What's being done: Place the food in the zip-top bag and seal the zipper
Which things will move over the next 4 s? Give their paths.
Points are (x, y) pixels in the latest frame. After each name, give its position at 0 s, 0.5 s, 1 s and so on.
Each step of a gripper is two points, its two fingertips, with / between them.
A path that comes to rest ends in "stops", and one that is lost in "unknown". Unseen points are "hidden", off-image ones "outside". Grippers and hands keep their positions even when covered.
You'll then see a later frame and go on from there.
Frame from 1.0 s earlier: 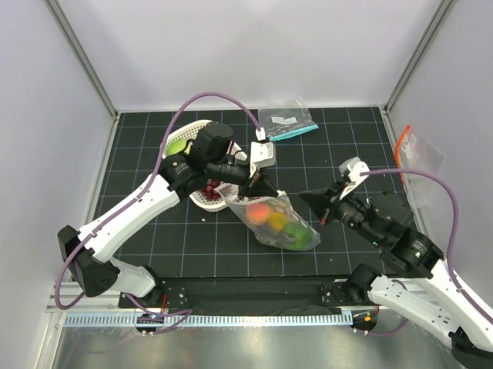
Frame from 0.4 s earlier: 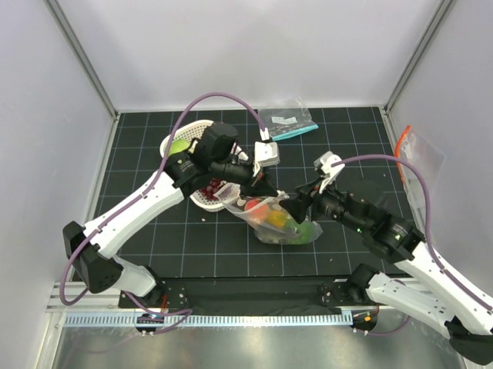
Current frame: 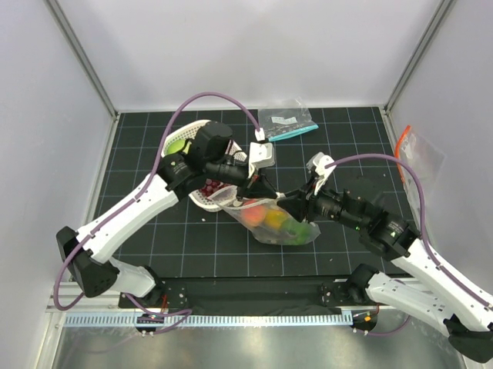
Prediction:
clear polka-dot zip-top bag: (272, 218) (273, 217) (308, 202) (326, 196) (318, 190) (280, 188) (257, 205) (268, 233) (272, 259)
red-orange peach: (253, 213) (253, 212) (286, 205) (302, 198) (294, 189) (259, 192) (238, 210) (247, 234) (252, 260)
yellow fruit: (276, 219) (276, 219) (309, 206) (325, 202) (315, 196) (279, 194) (255, 208) (256, 218) (258, 239)
green pepper: (297, 231) (297, 232) (333, 211) (349, 209) (338, 207) (300, 197) (276, 208) (278, 220) (280, 231)
robot's left gripper: (277, 195)/(277, 196) (278, 193)/(278, 193) (277, 186)/(277, 186) (275, 178)/(275, 178) (264, 163)/(265, 163) (231, 175)/(232, 175) (199, 172)/(218, 182) (179, 180)/(208, 190) (175, 200)/(202, 208)
robot's right gripper: (277, 201)/(283, 195) (290, 194)/(290, 194) (337, 175)/(337, 175) (376, 171)/(376, 171) (360, 170)/(360, 170) (319, 166)/(319, 166) (286, 159)/(305, 158) (297, 159)/(327, 157) (331, 184)/(360, 186)

